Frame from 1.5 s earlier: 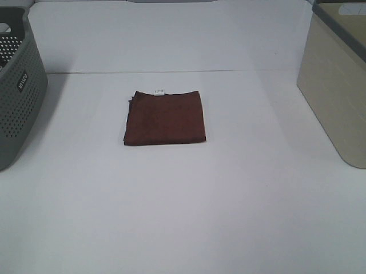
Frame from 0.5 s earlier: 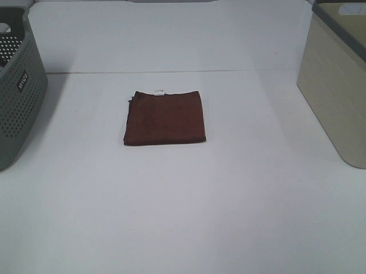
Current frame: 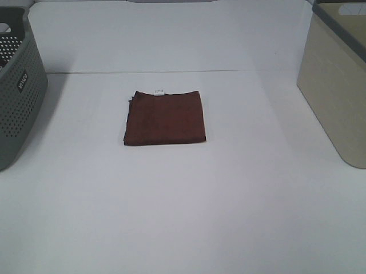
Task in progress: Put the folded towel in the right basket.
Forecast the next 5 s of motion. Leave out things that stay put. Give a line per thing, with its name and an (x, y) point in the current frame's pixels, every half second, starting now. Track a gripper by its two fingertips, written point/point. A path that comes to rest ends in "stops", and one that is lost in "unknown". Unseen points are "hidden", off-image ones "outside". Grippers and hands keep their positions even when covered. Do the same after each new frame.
black robot gripper: outside outside outside outside outside outside outside outside (284, 93)/(334, 108) (218, 109)/(260, 118) (196, 113)/(231, 122)

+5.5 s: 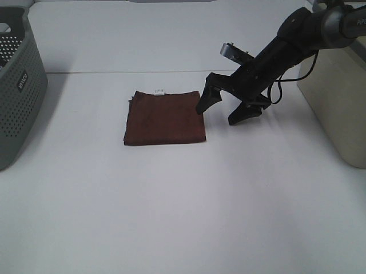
folded brown towel: (165, 118) (164, 118) (149, 118) (175, 98) (234, 42) (294, 9) (351, 11) hidden hidden hidden hidden
black robot gripper: (198, 112)/(230, 123) (173, 115)/(201, 122) (173, 123)/(175, 125) (188, 77)/(191, 80) (222, 25)/(225, 27) outside outside outside outside outside outside

